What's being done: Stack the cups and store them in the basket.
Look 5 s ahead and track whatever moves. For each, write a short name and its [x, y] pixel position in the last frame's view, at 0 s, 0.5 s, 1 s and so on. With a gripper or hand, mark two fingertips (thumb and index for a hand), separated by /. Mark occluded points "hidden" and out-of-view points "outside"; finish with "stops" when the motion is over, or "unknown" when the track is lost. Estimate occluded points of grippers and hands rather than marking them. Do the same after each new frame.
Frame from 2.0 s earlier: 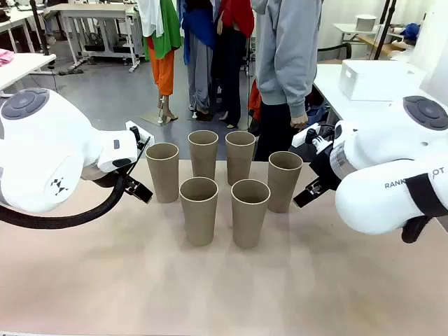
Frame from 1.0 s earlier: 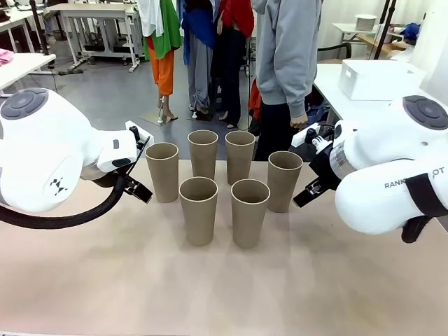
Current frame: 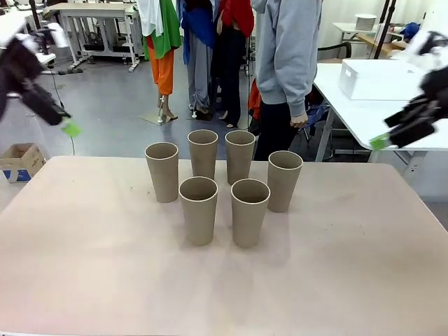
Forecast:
hand on the left: [306, 124]/[302, 127] [306, 124]/[302, 127] [306, 124]/[302, 127] [306, 124]/[302, 127] [303, 123]/[299, 127] [296, 121]/[292, 125] [267, 128]/[263, 131] [233, 138]/[228, 139] [207, 142]/[202, 143] [187, 143]/[182, 144] [179, 146]/[174, 147]
hand on the right: outside outside outside outside outside outside outside [281, 126]/[283, 127] [272, 133]/[276, 134] [258, 144]/[262, 145] [263, 145]/[267, 145]
robot's left gripper: [80, 135]/[73, 120] [20, 151]/[29, 131] [14, 176]/[27, 153] stops
robot's right gripper: [384, 126]/[369, 146] [438, 127]/[434, 148] [438, 135]/[436, 156] [437, 134]/[435, 154] [438, 136]/[436, 156] stops

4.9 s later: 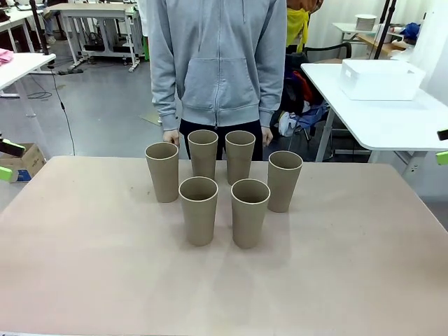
hand on the left: [178, 146]/[173, 146] [184, 149]/[179, 149] [183, 148]/[178, 149] [188, 147]/[183, 149] stops
robot's left gripper: [11, 176]/[24, 153] [11, 176]/[24, 153] [11, 176]/[24, 153] [61, 151]/[75, 138] [76, 168]/[93, 156] [84, 172]/[101, 159] [95, 176]/[110, 160] [119, 185]/[129, 166] [125, 184]/[133, 165] [132, 183]/[140, 164] [144, 183]/[149, 165]
robot's right gripper: [439, 137]/[437, 158] [439, 137]/[437, 158] [439, 138]/[437, 158] [383, 122]/[387, 135] [351, 152]/[363, 167] [343, 157]/[355, 171] [334, 160]/[346, 174] [314, 169]/[324, 186] [299, 173]/[307, 190] [294, 173]/[301, 190] [290, 170]/[295, 187]

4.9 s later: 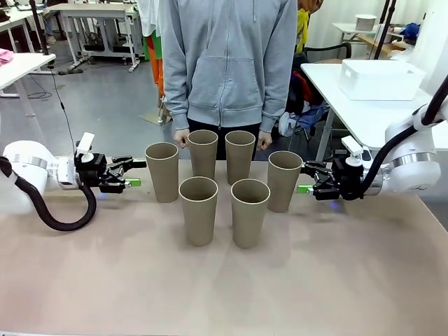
tan cup: [164, 172] [164, 172] [164, 172] [164, 172] [164, 172] [165, 171] [165, 171] [166, 171] [166, 172] [166, 172] [142, 173]
tan cup: [283, 181] [283, 181] [283, 181] [283, 181] [282, 180] [280, 180] [278, 180] [278, 180] [278, 180] [279, 180] [299, 178]
robot's left gripper: [142, 182]/[147, 164] [149, 183]/[155, 164] [157, 184]/[163, 165] [162, 185]/[168, 166] [165, 186]/[172, 167] [171, 184]/[176, 165] [172, 183]/[177, 165] [176, 183]/[180, 168] [177, 182]/[181, 169] [176, 184]/[180, 168] [160, 172]/[165, 155]
robot's right gripper: [291, 170]/[297, 187] [286, 173]/[292, 190] [286, 174]/[291, 191] [284, 174]/[289, 191] [277, 174]/[282, 191] [273, 173]/[277, 189] [268, 175]/[272, 191] [265, 176]/[269, 190] [266, 176]/[269, 189] [266, 176]/[270, 190] [280, 161]/[284, 177]

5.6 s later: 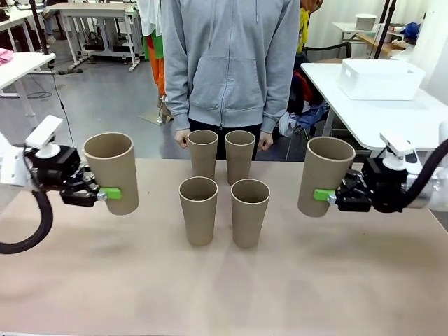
tan cup: [113, 173] [86, 176] [78, 175] stops
tan cup: [324, 176] [347, 183] [351, 185] stops
tan cup: [203, 156] [203, 156] [203, 156] [203, 156] [200, 149] [183, 116] [135, 64] [63, 73] [67, 110] [69, 128] [71, 145]
tan cup: [239, 158] [239, 158] [239, 158] [239, 158] [244, 150] [269, 114] [323, 67] [378, 86] [370, 130] [366, 143] [363, 156]
tan cup: [249, 212] [249, 212] [249, 212] [249, 212] [249, 212] [249, 212] [249, 212] [249, 212] [248, 211] [248, 206] [247, 201]
hand on the left: [189, 146]/[184, 148] [188, 146]/[183, 148] [188, 148]/[183, 150] [189, 144]/[181, 150] [193, 121]/[170, 137] [189, 96]/[157, 101] [158, 53]/[108, 42] [95, 55]/[29, 50] [105, 92]/[40, 89] [147, 121]/[95, 126] [188, 150]/[150, 163]
hand on the right: [259, 149]/[264, 150] [258, 149]/[263, 150] [258, 150]/[263, 150] [258, 145]/[266, 149] [260, 114]/[277, 129] [284, 78]/[298, 95] [320, 37]/[356, 44] [351, 64]/[418, 63] [337, 110]/[399, 117] [298, 131]/[346, 144] [259, 151]/[293, 171]
robot's left gripper: [123, 194]/[136, 169] [98, 198]/[111, 172] [90, 197]/[105, 171] stops
robot's right gripper: [306, 171]/[313, 192] [327, 178]/[337, 201] [330, 180]/[341, 202] stops

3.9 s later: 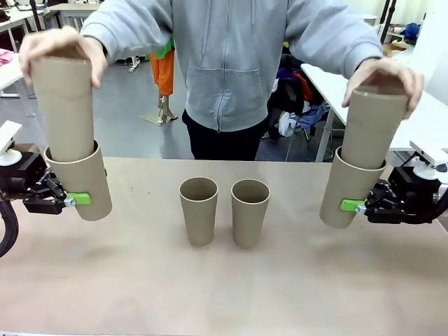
tan cup: [66, 106] [68, 124] [70, 142] [72, 156] stops
tan cup: [371, 127] [367, 140] [364, 153] [361, 164] stops
tan cup: [199, 210] [199, 206] [198, 203] [178, 159] [80, 54] [47, 66] [57, 106] [64, 134] stops
tan cup: [249, 212] [248, 207] [248, 202] [260, 163] [348, 77] [382, 92] [374, 123] [370, 142] stops
hand on the left: [97, 86]/[29, 81] [138, 115]/[84, 118] [180, 145]/[139, 155] [196, 128]/[156, 141] [107, 28]/[42, 27] [74, 38]/[4, 33] [82, 54]/[26, 51] [100, 66]/[70, 66] [153, 116]/[138, 117] [182, 147]/[177, 149] [178, 150]/[172, 153]
hand on the right: [344, 106]/[410, 112] [306, 126]/[357, 139] [267, 147]/[304, 166] [251, 125]/[281, 148] [332, 38]/[391, 45] [356, 61]/[427, 62] [363, 74]/[416, 77] [368, 72]/[394, 77] [299, 119]/[312, 122] [260, 146]/[265, 147] [262, 146]/[267, 145]

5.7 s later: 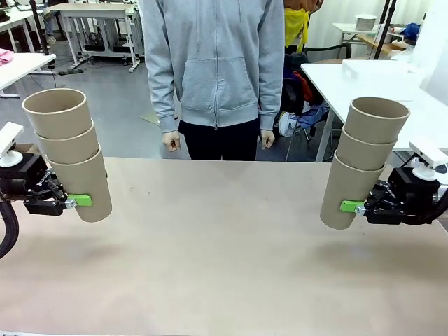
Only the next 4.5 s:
hand on the left: [178, 148]/[173, 150] [187, 145]/[181, 148] [188, 146]/[182, 148] [197, 152]/[191, 155] [215, 154]/[210, 157] [245, 148]/[239, 150] [286, 128]/[281, 131] [301, 129]/[296, 132] [349, 106]/[347, 109] [397, 82]/[399, 86]
hand on the right: [263, 148]/[268, 148] [265, 152]/[270, 152] [267, 148]/[272, 148] [268, 132]/[271, 130] [270, 121]/[273, 120] [275, 116]/[277, 115] outside outside outside [345, 60]/[342, 71]

